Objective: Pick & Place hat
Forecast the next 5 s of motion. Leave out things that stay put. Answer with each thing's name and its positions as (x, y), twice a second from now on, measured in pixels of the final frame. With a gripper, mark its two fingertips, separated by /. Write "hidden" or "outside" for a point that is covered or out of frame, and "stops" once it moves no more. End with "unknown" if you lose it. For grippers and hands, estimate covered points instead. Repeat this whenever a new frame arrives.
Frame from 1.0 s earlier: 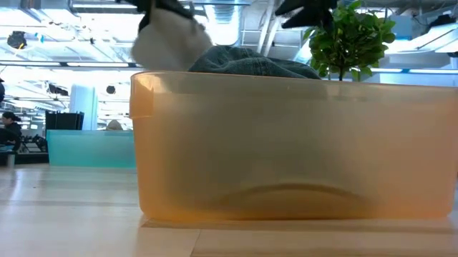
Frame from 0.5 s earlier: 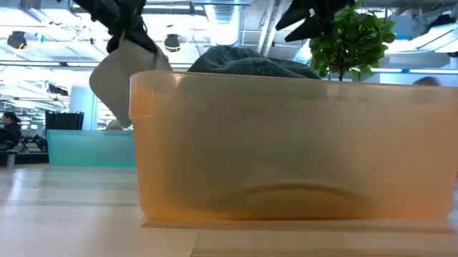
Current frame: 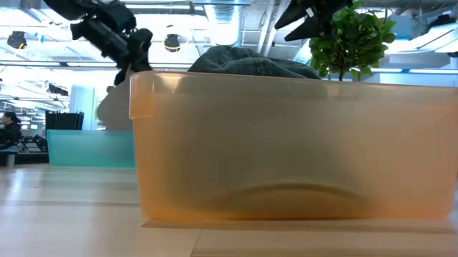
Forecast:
beige cap: (133, 110) (124, 120) (119, 127) (119, 131) (120, 137) stops
robot's left gripper: (160, 81)/(160, 81) (134, 107)/(134, 107) (124, 111)/(128, 110) (119, 104)/(127, 104) (148, 80)/(153, 76) (180, 52)/(180, 52) (184, 46)/(184, 46) (185, 37)/(185, 37) (145, 48)/(145, 48) (113, 44)/(113, 44) (99, 38)/(99, 38)
robot's right gripper: (277, 29)/(285, 39) (276, 29)/(285, 39) (278, 30)/(287, 39) (278, 30)/(287, 40) (285, 45)/(294, 50) (297, 58)/(300, 59) (299, 72)/(299, 72) (308, 73)/(308, 73) (330, 66)/(330, 66) (327, 69)/(327, 69) (326, 68)/(326, 68)

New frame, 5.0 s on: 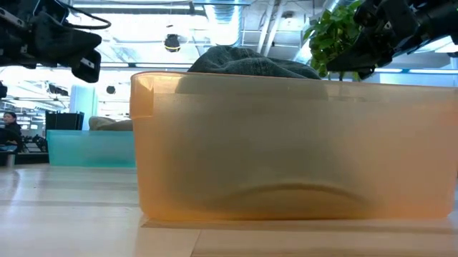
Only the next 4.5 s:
robot's right gripper: (326, 68)/(326, 68) (346, 70)/(346, 70) (359, 60)/(359, 60) (377, 74)/(377, 74) (378, 78)/(378, 78) stops

